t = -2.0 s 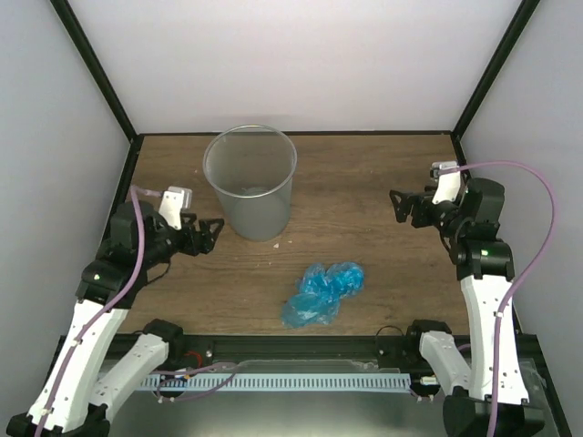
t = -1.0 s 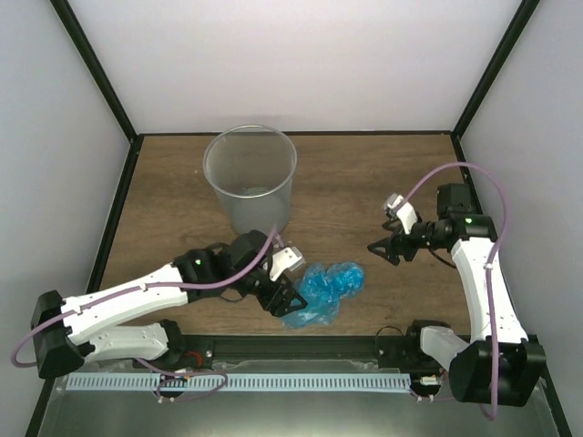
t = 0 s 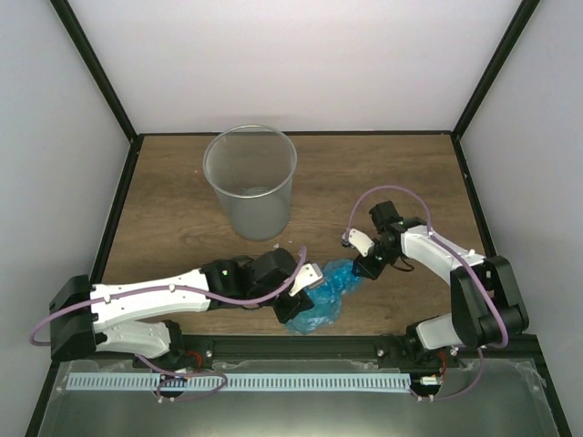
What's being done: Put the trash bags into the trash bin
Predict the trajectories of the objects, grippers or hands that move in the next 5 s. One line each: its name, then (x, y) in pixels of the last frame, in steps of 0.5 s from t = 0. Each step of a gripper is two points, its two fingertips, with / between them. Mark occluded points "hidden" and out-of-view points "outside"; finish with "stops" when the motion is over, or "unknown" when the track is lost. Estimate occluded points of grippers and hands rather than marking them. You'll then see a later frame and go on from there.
blue plastic trash bag: (322, 295) (332, 238) (335, 235) (341, 243) (343, 245) (353, 252) (348, 275) (346, 281) (346, 281) (337, 274) (345, 239)
robot's left gripper: (312, 305)/(313, 307) (291, 277)/(291, 277) (287, 279)/(287, 279) (282, 268)/(300, 283) (301, 249)/(326, 266) (351, 302)/(367, 328) (318, 269)/(339, 298) (285, 273)/(310, 289) (287, 276)/(310, 290) (290, 276)/(313, 292) (280, 266)/(305, 279)
robot's right gripper: (354, 273)/(357, 269) (380, 204)/(380, 204) (389, 202)/(389, 201) (391, 200)/(410, 196) (377, 218)/(394, 212) (384, 212)/(403, 207) (369, 227)/(386, 219) (364, 233)/(377, 225) (375, 232)/(389, 224) (342, 238)/(343, 238) (382, 233)/(391, 231)

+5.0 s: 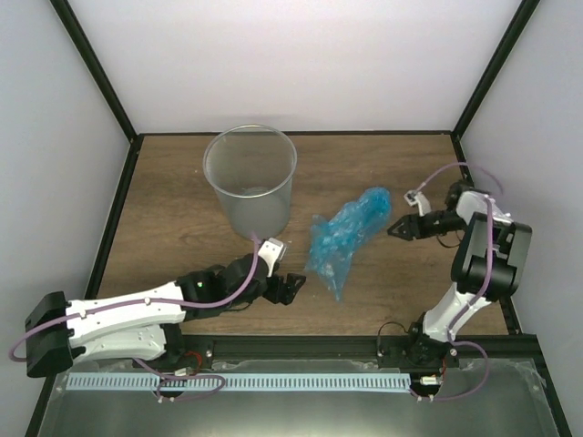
blue plastic trash bag: (345, 236) (345, 239) (346, 240) (347, 241) (360, 233) (378, 224) (377, 223) (369, 221) (360, 221) (363, 220) (360, 216)
robot's left gripper: (280, 266)/(305, 280) (278, 271)/(304, 282) (273, 277)/(299, 283) (271, 277)/(297, 282) (275, 277)/(302, 285) (289, 277)/(314, 286) (295, 280)/(318, 290) (298, 280)/(326, 289) (318, 266)/(344, 263) (332, 259)/(350, 248) (336, 234)/(336, 234)
robot's right gripper: (388, 232)/(399, 231) (361, 244)/(372, 224) (338, 282)/(345, 257) (334, 272)/(346, 247) (374, 241)/(376, 239) (383, 260)/(402, 244) (385, 256)/(400, 242) (381, 234)/(381, 234) (374, 227)/(374, 227) (374, 228)/(374, 228) (385, 222)/(385, 221)

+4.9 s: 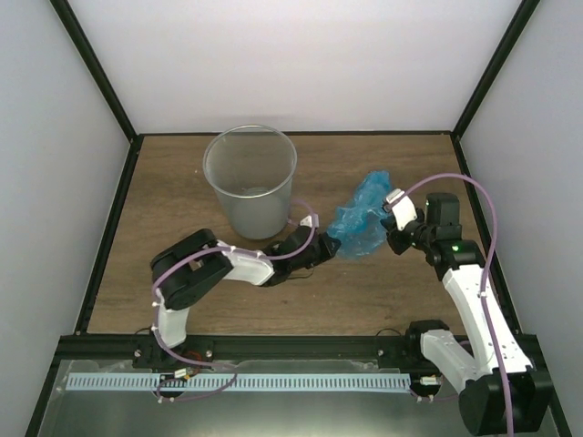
blue plastic trash bag: (363, 218) (347, 219) (338, 235) (335, 237) (331, 247) (329, 248) (332, 249) (335, 249) (336, 244) (397, 132) (363, 192)
robot's left gripper: (340, 242)/(340, 242) (323, 228)/(323, 228) (320, 253)/(320, 253) (314, 253)/(315, 253) (279, 264)/(302, 269) (268, 271)/(291, 277) (270, 267)/(292, 278) (308, 281)/(315, 289) (309, 278)/(309, 278) (362, 134)/(362, 134) (328, 253)/(328, 254)
robot's right gripper: (383, 221)/(383, 221) (377, 241)/(402, 223) (367, 242)/(388, 220) (355, 262)/(366, 239) (360, 230)/(361, 230) (362, 225)/(362, 225) (360, 227)/(360, 227) (360, 228)/(360, 228) (364, 225)/(364, 225) (446, 78)/(446, 78) (395, 227)/(395, 227)

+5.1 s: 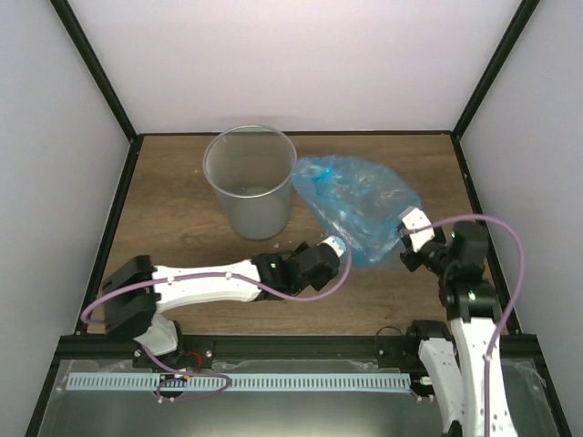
blue plastic trash bag: (356, 205) (364, 226) (370, 158) (405, 95) (372, 271) (362, 190) (400, 78) (411, 158) (398, 179) (369, 220) (366, 223)
robot's left gripper: (327, 254)/(327, 254) (334, 227)/(335, 227) (337, 121)/(337, 121) (348, 164)/(348, 165) (350, 248)/(350, 248) (338, 132)/(338, 132) (334, 118)/(334, 118) (322, 180)/(322, 180) (333, 206)/(334, 206) (327, 208)/(327, 208) (323, 208)/(324, 208)
robot's right gripper: (395, 226)/(395, 226) (395, 205)/(396, 205) (434, 72)/(434, 72) (417, 149)/(417, 149) (394, 241)/(394, 241) (420, 111)/(421, 111) (446, 110)/(447, 110) (413, 181)/(413, 181) (390, 215)/(390, 215) (397, 223)/(397, 223) (413, 179)/(413, 179)

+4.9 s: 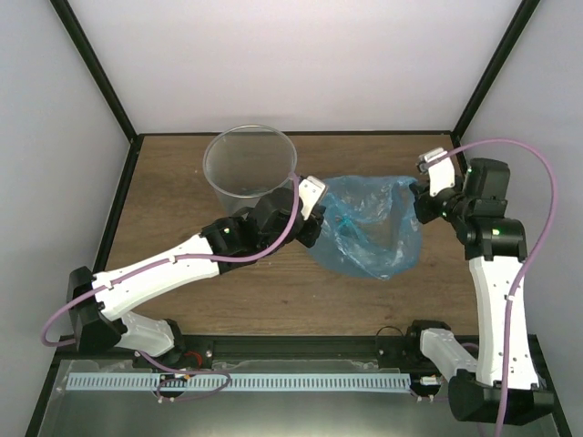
blue plastic trash bag: (366, 225) (362, 212) (354, 220) (346, 226) (344, 228) (343, 228) (344, 228) (347, 227) (355, 226) (367, 223) (385, 218)
grey mesh trash bin: (251, 181) (251, 181) (251, 181) (251, 181) (250, 183) (242, 190) (231, 204) (238, 215) (260, 233) (271, 237) (270, 237)
robot's left gripper: (324, 208)/(324, 208) (304, 203)/(325, 218) (259, 205)/(282, 218) (268, 190)/(287, 200) (272, 189)/(282, 196) (269, 197)/(275, 200) (265, 208)/(268, 209) (270, 218)/(272, 219) (291, 244)/(293, 246) (303, 246)/(317, 261) (333, 227)/(352, 247)
robot's right gripper: (411, 185)/(412, 185) (405, 181)/(405, 181) (400, 196)/(400, 196) (396, 198)/(396, 198) (397, 199)/(397, 199) (399, 199)/(399, 199) (399, 199)/(399, 199) (399, 199)/(399, 198) (405, 196)/(406, 196) (410, 194)/(410, 194) (435, 156)/(435, 156)

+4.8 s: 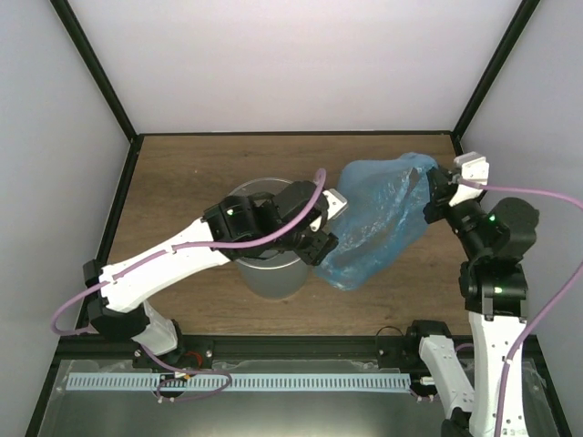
blue plastic trash bag: (377, 218) (400, 218) (416, 217) (415, 216) (385, 179) (338, 150) (293, 154) (278, 171) (290, 185) (294, 178) (288, 164)
robot's left gripper: (317, 226)/(336, 244) (340, 227)/(360, 248) (355, 221)/(375, 240) (353, 237)/(359, 242) (345, 166)/(345, 166) (289, 123)/(289, 123) (261, 129)/(261, 130) (270, 148)/(271, 148) (277, 152)/(278, 152) (246, 138)/(246, 138) (289, 160)/(290, 160)
robot's right gripper: (428, 164)/(429, 164) (436, 156)/(436, 156) (444, 147)/(444, 147) (442, 140)/(442, 140) (425, 96)/(425, 95) (397, 74)/(397, 74) (318, 114)/(318, 114) (311, 125)/(311, 124) (317, 127)/(317, 127) (314, 109)/(314, 108) (322, 113)/(322, 113)

